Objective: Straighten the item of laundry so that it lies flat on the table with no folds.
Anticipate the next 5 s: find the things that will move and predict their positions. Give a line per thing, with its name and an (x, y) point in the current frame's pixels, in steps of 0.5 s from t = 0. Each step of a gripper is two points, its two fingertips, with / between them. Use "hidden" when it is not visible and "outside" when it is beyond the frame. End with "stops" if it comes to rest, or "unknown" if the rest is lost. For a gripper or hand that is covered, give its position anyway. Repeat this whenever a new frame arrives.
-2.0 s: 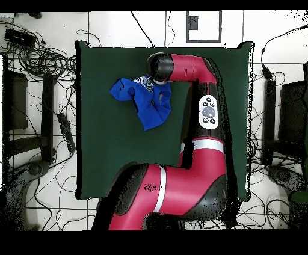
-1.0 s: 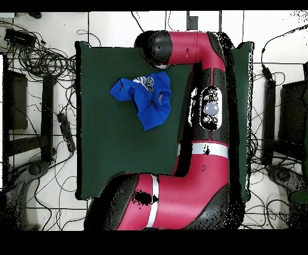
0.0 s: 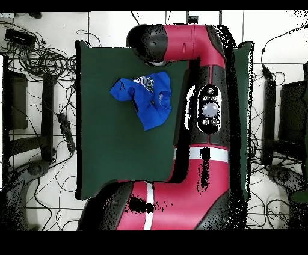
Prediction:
gripper: (169, 47)/(169, 47) (169, 52)/(169, 52) (169, 52)/(169, 52) (165, 48)/(173, 50) (165, 47)/(175, 49) (165, 49)/(175, 51) (165, 59)/(174, 61) (168, 69)/(178, 71) (167, 74)/(176, 76) (161, 79)/(171, 81) (160, 82)/(169, 84)

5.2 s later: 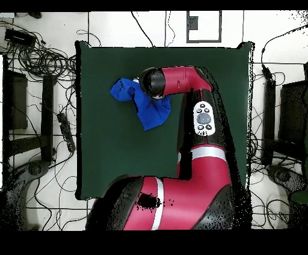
blue printed T-shirt: (146, 97) (146, 97) (146, 97) (146, 97) (145, 95) (145, 90) (145, 90) (145, 90) (148, 89) (161, 79) (164, 73)
gripper: (161, 82)/(170, 84) (166, 81)/(166, 81) (166, 79)/(166, 79) (166, 79)/(166, 79) (163, 74)/(163, 74) (159, 64)/(159, 64) (156, 65)/(156, 65) (157, 64)/(157, 64) (162, 71)/(162, 71) (171, 67)/(171, 67) (168, 56)/(168, 56)

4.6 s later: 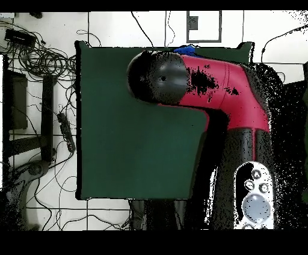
blue printed T-shirt: (166, 75) (163, 72) (160, 72) (159, 72) (162, 70) (158, 72) (158, 73) (161, 72) (176, 66) (188, 67) (191, 67)
gripper: (172, 63)/(172, 63) (165, 56)/(165, 56) (153, 59)/(153, 59) (156, 62)/(156, 62) (158, 55)/(158, 55) (158, 62)/(158, 62) (159, 55)/(159, 55) (183, 46)/(183, 46) (218, 44)/(218, 44) (229, 40)/(239, 47) (225, 40)/(235, 46)

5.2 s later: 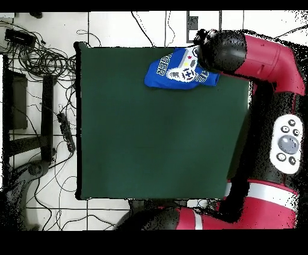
gripper: (219, 39)/(230, 45) (197, 38)/(208, 44) (182, 47)/(192, 51) (179, 53)/(189, 57) (178, 53)/(188, 57) (178, 53)/(188, 58) (177, 58)/(187, 62) (174, 67)/(183, 71) (171, 73)/(180, 77) (170, 74)/(179, 78) (170, 75)/(176, 78)

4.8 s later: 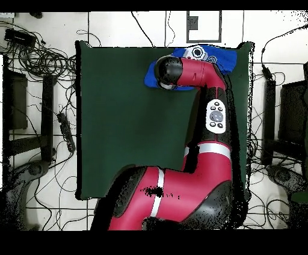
blue printed T-shirt: (191, 67) (191, 67) (191, 66) (190, 64) (182, 62) (170, 66) (161, 69) (156, 72) (155, 77) (159, 85) (171, 93)
gripper: (169, 75)/(177, 79) (173, 76)/(173, 76) (173, 76)/(173, 76) (172, 67)/(172, 67) (173, 54)/(173, 54) (167, 59)/(167, 59) (162, 65)/(162, 65) (157, 70)/(157, 70) (157, 77)/(157, 77) (161, 89)/(161, 89) (176, 98)/(176, 98)

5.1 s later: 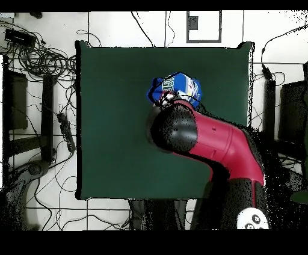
blue printed T-shirt: (174, 95) (181, 98) stops
gripper: (181, 99)/(181, 99) (189, 104)/(199, 110) (187, 107)/(197, 112) (179, 93)/(189, 98) (176, 82)/(186, 86) (170, 81)/(179, 85) (158, 81)/(168, 85) (155, 80)/(165, 84) (159, 80)/(168, 84) (160, 83)/(169, 86) (159, 86)/(168, 89)

